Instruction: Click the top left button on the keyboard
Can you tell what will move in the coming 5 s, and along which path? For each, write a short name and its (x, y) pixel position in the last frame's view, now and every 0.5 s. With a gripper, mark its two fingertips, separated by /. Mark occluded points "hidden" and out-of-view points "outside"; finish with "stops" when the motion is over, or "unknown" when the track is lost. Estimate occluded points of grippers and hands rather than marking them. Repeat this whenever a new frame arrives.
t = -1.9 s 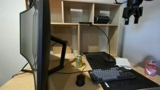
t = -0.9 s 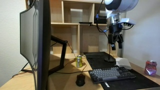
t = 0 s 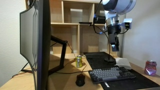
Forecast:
gripper: (117, 51)/(114, 51) (111, 49)/(108, 49) (100, 43)/(97, 42) (93, 50)/(89, 50) (93, 59)/(88, 59) (91, 65)/(86, 66) (90, 67)/(85, 67) (90, 68)/(85, 69) stops

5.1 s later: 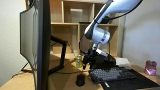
gripper: (90, 69)/(84, 69) (89, 68)/(84, 68) (87, 67)/(82, 67) (89, 65)/(83, 65) (89, 67)/(84, 67) (90, 70)/(84, 70) (90, 68)/(85, 68) (90, 68)/(85, 67) (90, 68)/(85, 67) stops

